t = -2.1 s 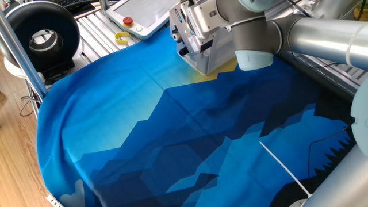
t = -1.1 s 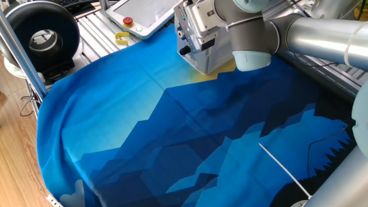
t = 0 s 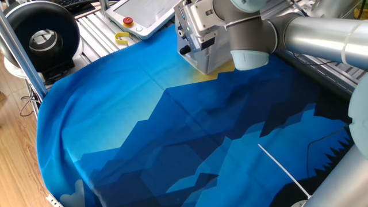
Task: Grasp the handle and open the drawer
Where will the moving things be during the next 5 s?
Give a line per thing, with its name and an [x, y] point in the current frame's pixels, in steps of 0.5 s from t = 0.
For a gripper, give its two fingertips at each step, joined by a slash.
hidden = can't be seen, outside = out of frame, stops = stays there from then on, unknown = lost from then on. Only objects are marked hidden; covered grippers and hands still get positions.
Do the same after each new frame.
gray plastic drawer with light knob: [209, 24] [203, 23] [197, 24] [191, 27] [185, 29] [182, 31] [178, 34] [175, 36] [173, 39] [173, 41] [173, 42]
gray plastic drawer cabinet: [213, 34] [210, 33] [208, 33] [208, 33] [207, 33] stops
gripper: [180, 28]/[179, 26] [174, 28]/[173, 26] [167, 31]/[167, 29] [160, 34]/[160, 32] [154, 37]/[153, 35] [149, 39]/[148, 37] [145, 42]/[144, 40] [142, 46]/[141, 44] [142, 49]/[141, 47] [142, 52]/[141, 50] [142, 54]/[141, 52]

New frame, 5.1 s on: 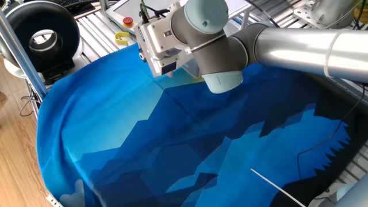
gray plastic drawer with light knob: [173, 42] [173, 41] [173, 41] [174, 43] [180, 45] [184, 47] [187, 49] [185, 51] stops
gray plastic drawer cabinet: [206, 35] [206, 35] [206, 35] [206, 35] [208, 33] [211, 33] stops
gripper: [142, 54]/[141, 52] [142, 53]/[141, 51] [141, 53]/[141, 51] [142, 55]/[141, 53] [152, 58]/[151, 56] [159, 59]/[158, 57] [159, 64]/[158, 62] [156, 69]/[155, 67] stops

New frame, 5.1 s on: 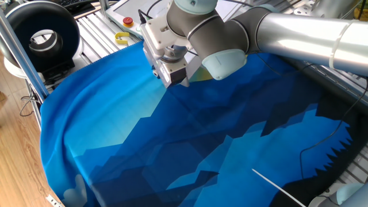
gray plastic drawer with light knob: [185, 54] [185, 55] [186, 56] [191, 58] [191, 59] [190, 59] [197, 51] stops
gripper: [156, 72]/[155, 70] [155, 74]/[154, 72] [158, 75]/[157, 73] [164, 78]/[163, 76] [164, 79]/[163, 77] [162, 79]/[161, 77] [174, 91]/[159, 70] [179, 94]/[159, 67] [176, 91]/[160, 70] [176, 92]/[156, 64] [176, 93]/[157, 65]

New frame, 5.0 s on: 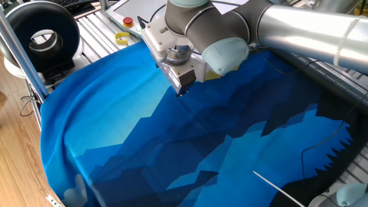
gripper: [176, 93]/[157, 65] [184, 93]/[165, 63] [191, 96]/[176, 68] [195, 101]/[187, 73] [195, 93]/[195, 91] [199, 96]/[200, 94] [194, 101]/[195, 100] [196, 95]/[198, 93] [192, 91]/[194, 89] [188, 91]/[190, 89] [182, 93]/[184, 91]

